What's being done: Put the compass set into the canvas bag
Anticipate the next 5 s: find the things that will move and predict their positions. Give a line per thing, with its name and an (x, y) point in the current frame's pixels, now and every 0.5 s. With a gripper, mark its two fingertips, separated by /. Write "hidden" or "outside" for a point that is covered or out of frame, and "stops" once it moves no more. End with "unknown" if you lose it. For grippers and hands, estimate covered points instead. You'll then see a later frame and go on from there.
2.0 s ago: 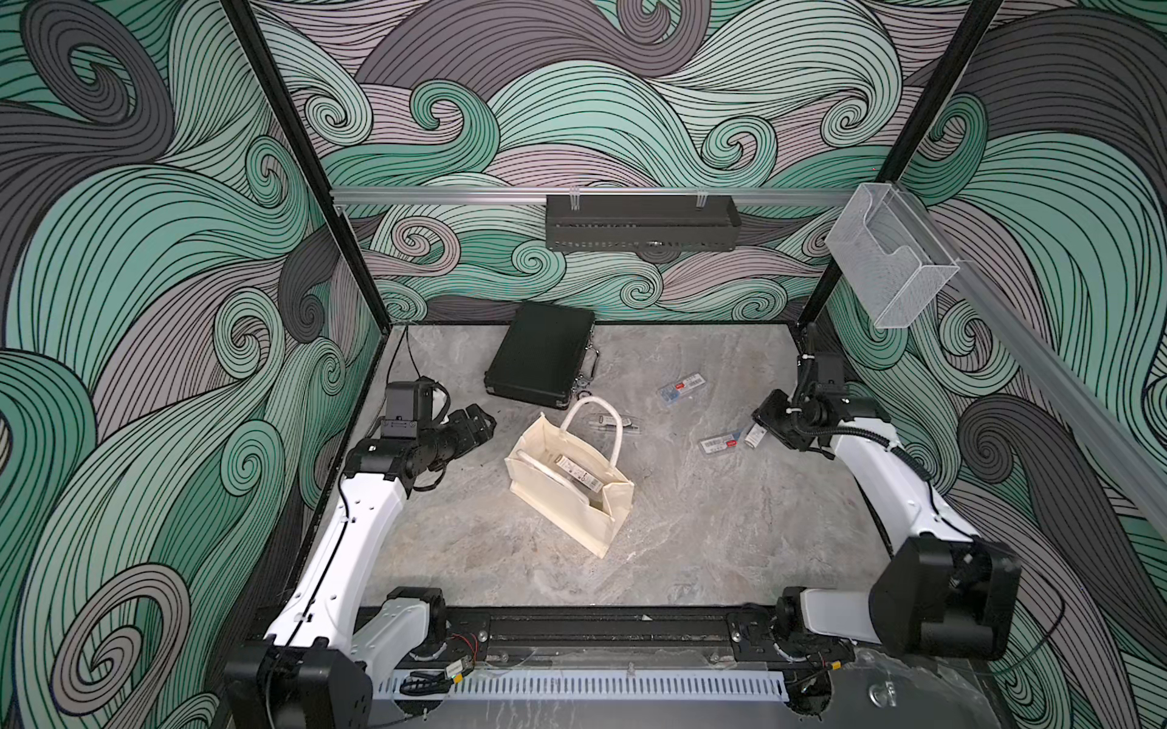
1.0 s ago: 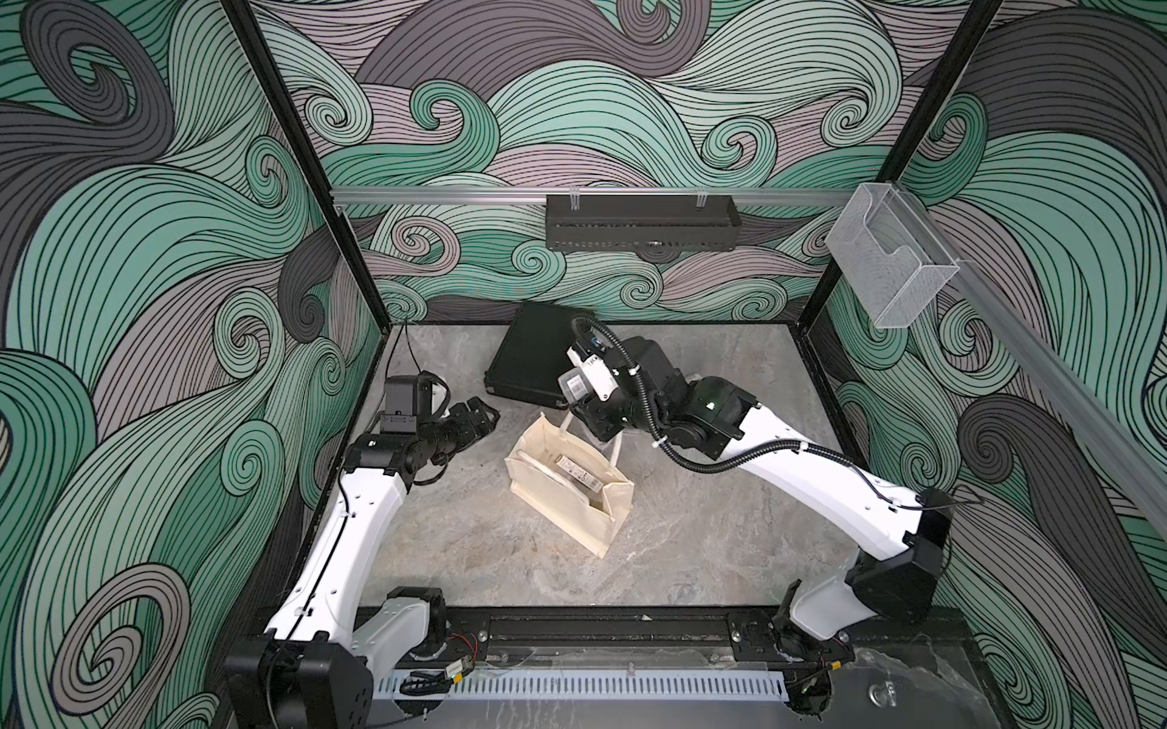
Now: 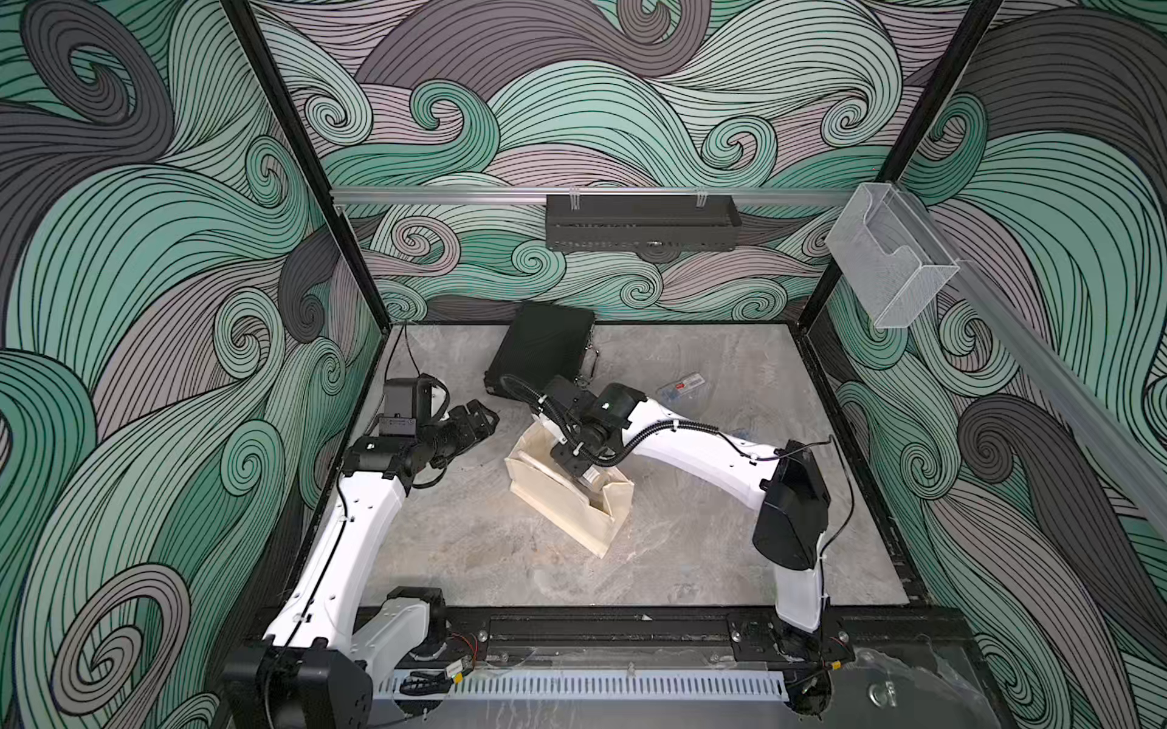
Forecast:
compass case with red and blue label: hidden hidden hidden hidden (722, 443) (722, 443) (723, 443) (724, 443) (728, 440) (718, 411) (669, 370)
robot's right gripper: (565, 465)/(579, 449) (565, 479)/(579, 463) (557, 455)/(582, 430) (593, 396)/(625, 372) (720, 399)/(763, 411) (724, 434)/(759, 458) (713, 436)/(743, 459) (714, 438)/(737, 454) (718, 441)/(733, 452) (716, 401)/(733, 411) (661, 360)/(680, 360)

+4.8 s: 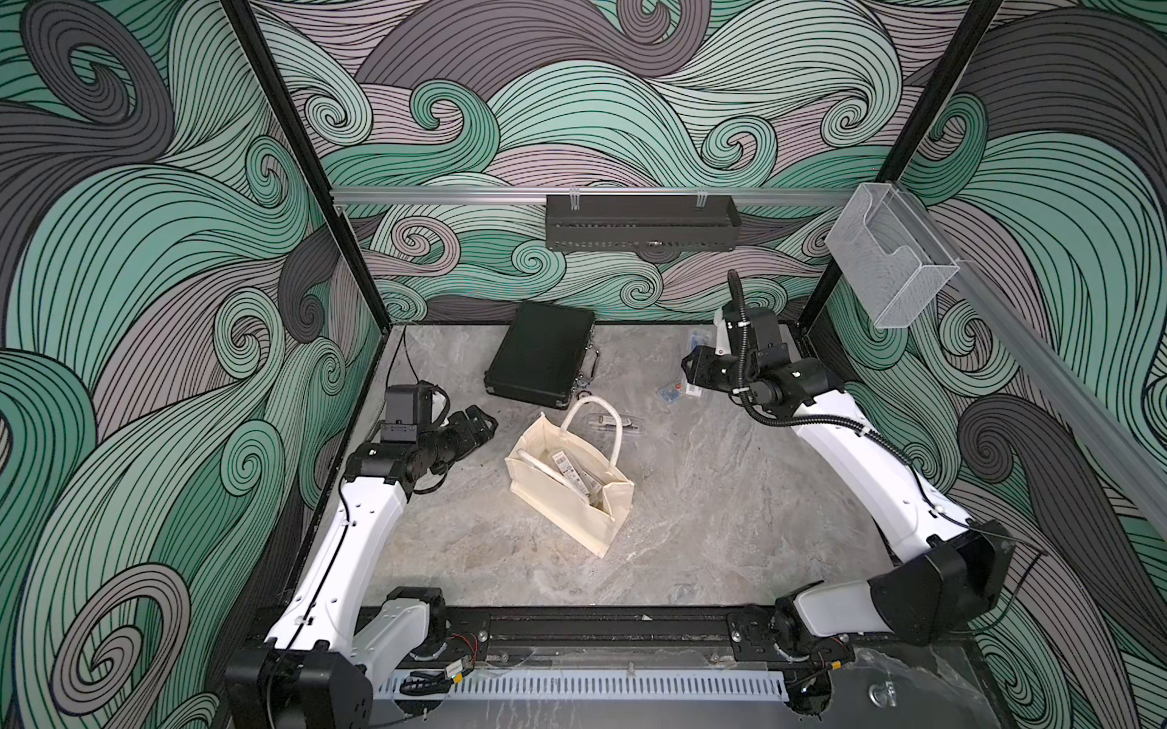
compass case with red and blue label: (695, 368) (619, 373) (563, 399) (559, 439) (573, 465) (578, 476) stops
robot's right gripper: (683, 363)/(701, 367) (611, 365)/(629, 357) (561, 416)/(577, 402) (559, 459)/(573, 443) (575, 481)/(589, 466) (577, 489)/(596, 469) (570, 453)/(596, 425) (630, 379)/(668, 365) (695, 373)/(733, 389) (682, 386)/(713, 403) (672, 379)/(703, 394)

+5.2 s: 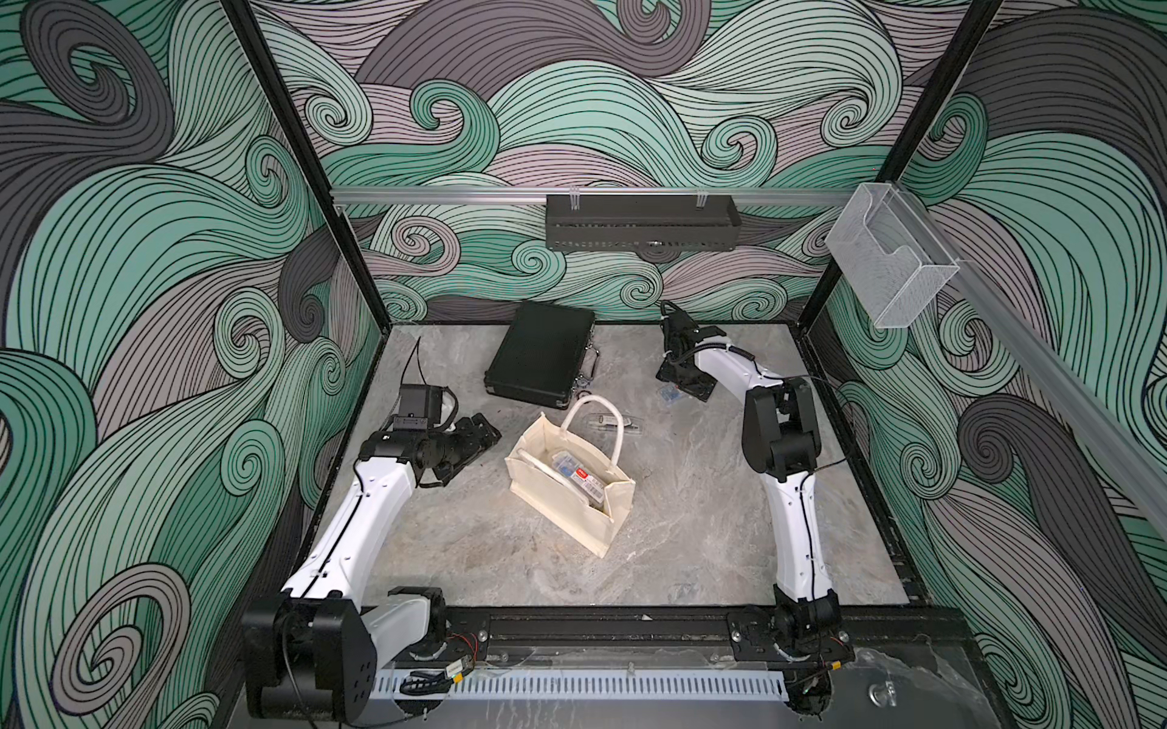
compass case with blue end: (684, 386) (683, 388) (686, 391) (687, 383) (680, 366) (628, 361) (580, 393) (554, 437) (568, 471) stops
robot's right gripper: (671, 379)/(701, 394) (670, 385)/(694, 396) (675, 390)/(693, 398) (677, 394)/(694, 400) (672, 356)/(691, 360) (622, 373)/(643, 365) (570, 411)/(589, 395) (551, 448)/(566, 431) (570, 481)/(584, 463) (573, 484)/(591, 463) (563, 463)/(588, 434)

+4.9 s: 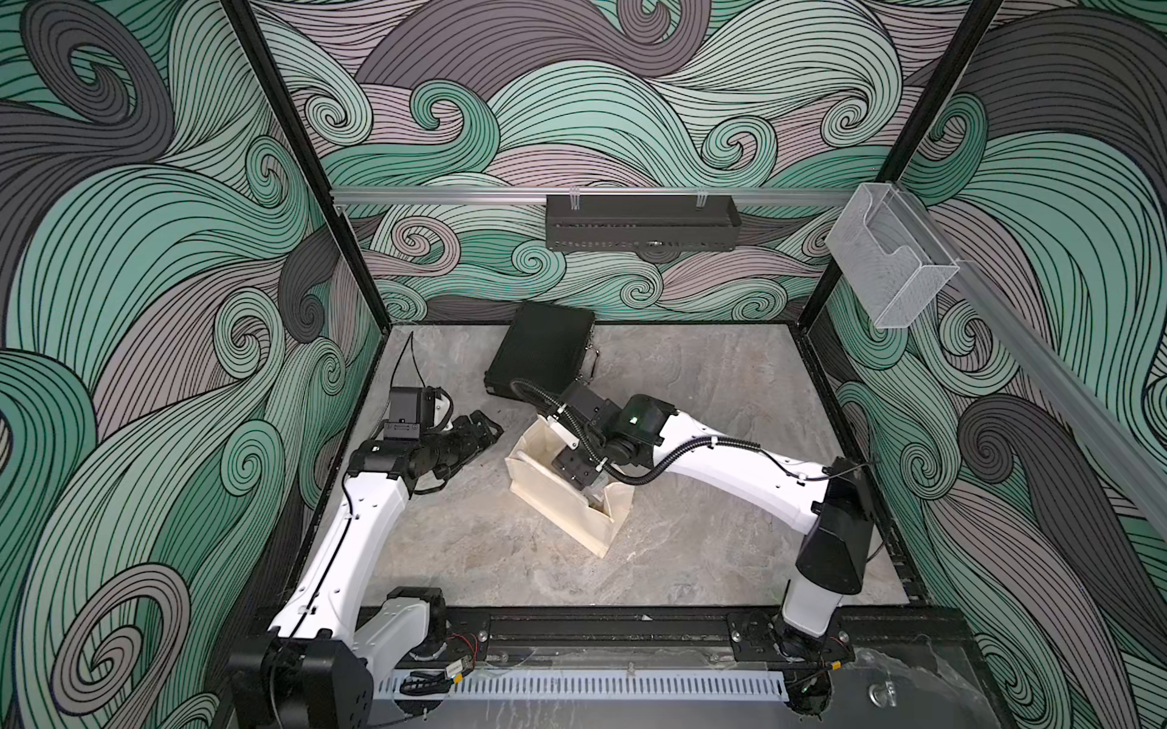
cream canvas bag: (571, 481) (571, 481) (571, 481) (571, 481) (571, 481) (571, 481) (568, 485) (552, 498) stops
robot's right gripper: (563, 470)/(588, 441) (578, 479)/(596, 456) (579, 484)/(591, 468) (564, 486)/(584, 462) (605, 412)/(634, 383) (642, 405)/(671, 387) (598, 464)/(621, 443) (579, 478)/(602, 455) (595, 432)/(617, 410) (597, 426)/(617, 405) (602, 431)/(621, 414)

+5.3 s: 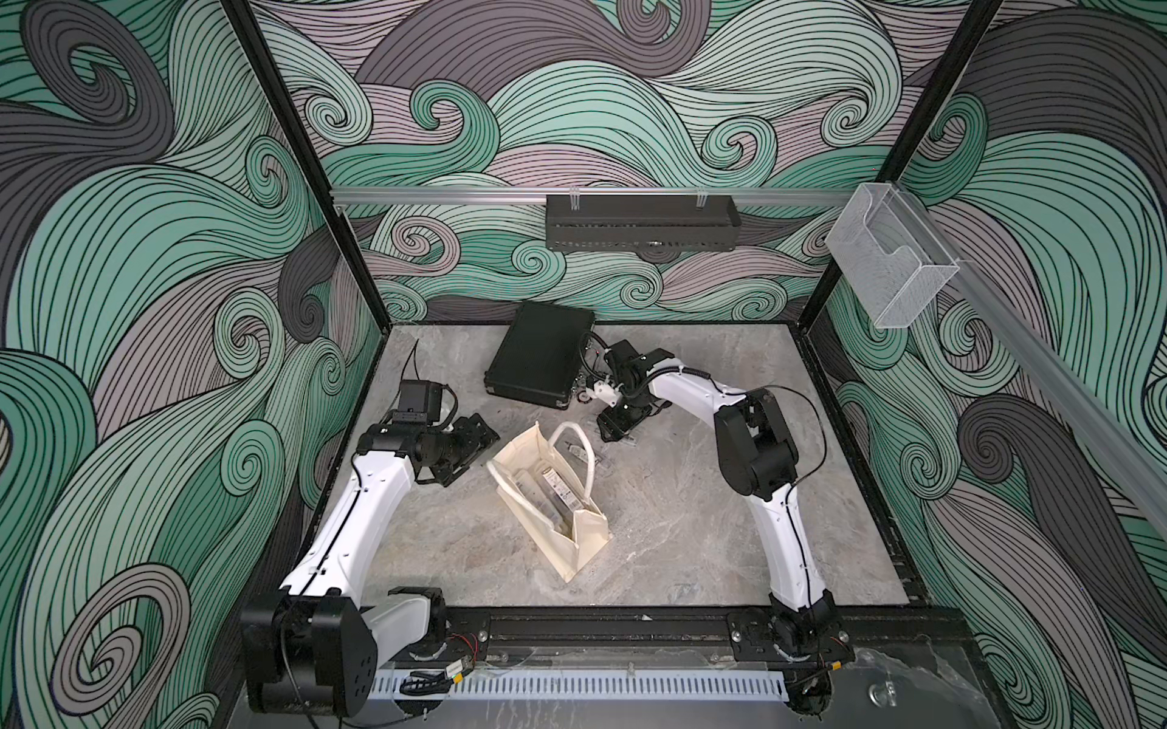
cream canvas bag: (551, 499) (551, 499) (551, 499) (551, 499) (551, 499) (551, 499) (551, 499) (551, 499) (554, 500) (569, 501) (574, 499)
clear case with metal compass: (616, 425) (616, 428) (619, 424) (629, 395) (596, 390) (548, 429) (545, 467) (545, 484) (548, 491) (561, 497) (565, 498)
robot's left gripper: (469, 465)/(498, 438) (469, 465)/(498, 437) (469, 465)/(498, 438) (467, 462)/(496, 436) (463, 459)/(494, 434) (453, 452)/(485, 429) (449, 447)/(481, 424) (450, 451)/(482, 427) (479, 455)/(510, 435) (477, 466)/(511, 446) (517, 473)/(534, 463)
robot's right gripper: (605, 440)/(623, 425) (605, 443)/(621, 428) (607, 440)/(620, 429) (624, 401)/(640, 391) (602, 386)/(620, 372) (550, 450)/(567, 432) (534, 477)/(553, 463) (539, 494)/(561, 481) (532, 470)/(565, 447) (549, 429)/(584, 409) (588, 407)/(624, 394)

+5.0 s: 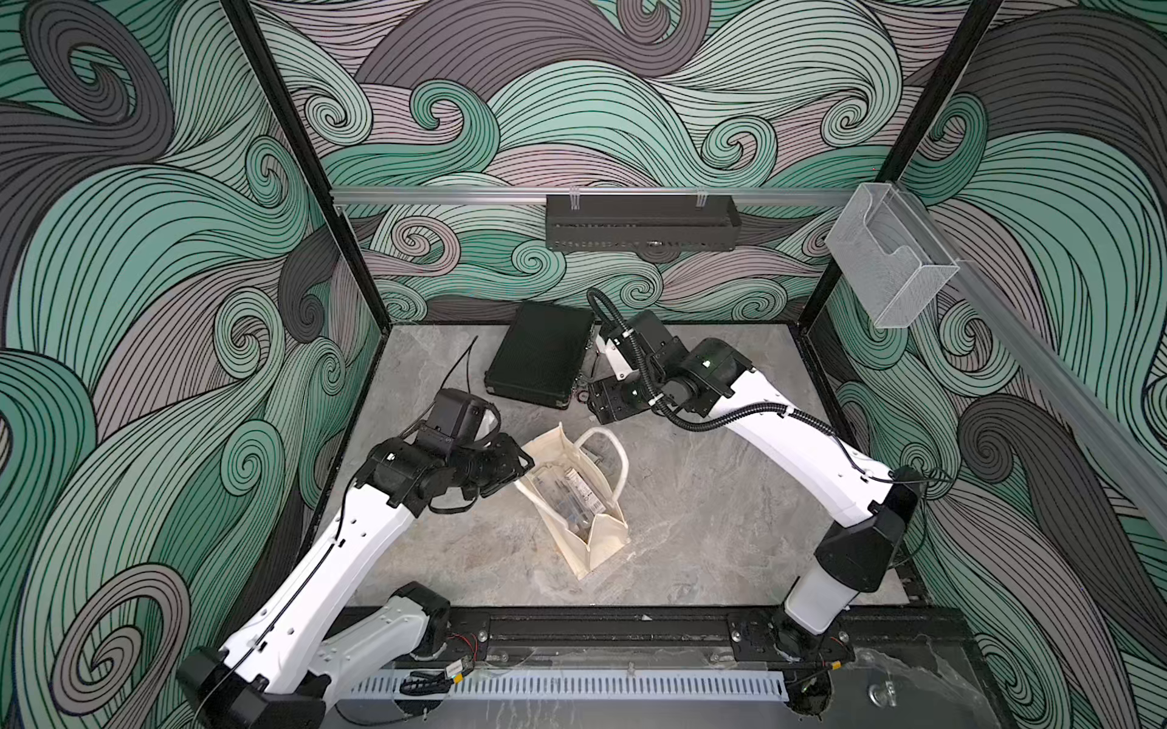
cream canvas bag: (574, 499) (554, 487) (534, 475) (514, 463) stops
compass case with blue end: (582, 492) (562, 480) (543, 468) (523, 456) stops
clear case with metal compass: (565, 498) (547, 486) (529, 474) (511, 463) stops
small clear compass case: (583, 452) (586, 452) (588, 452) (591, 452) (591, 452) (593, 450) (608, 426) (609, 374) (550, 371) (506, 415) (507, 430)
robot's left gripper: (517, 473)/(534, 463) (512, 438)/(513, 437) (479, 420)/(480, 419) (465, 419)/(482, 407) (441, 425)/(463, 410) (438, 427)/(460, 412) (416, 437)/(442, 419) (409, 456)/(432, 434) (418, 465)/(440, 443) stops
robot's right gripper: (588, 407)/(624, 394) (593, 406)/(629, 395) (598, 430)/(631, 416) (584, 470)/(612, 453) (583, 471)/(607, 456) (589, 469)/(607, 457) (602, 457)/(619, 448) (618, 391)/(638, 385) (530, 396)/(549, 383) (510, 443)/(527, 430) (510, 457)/(527, 445)

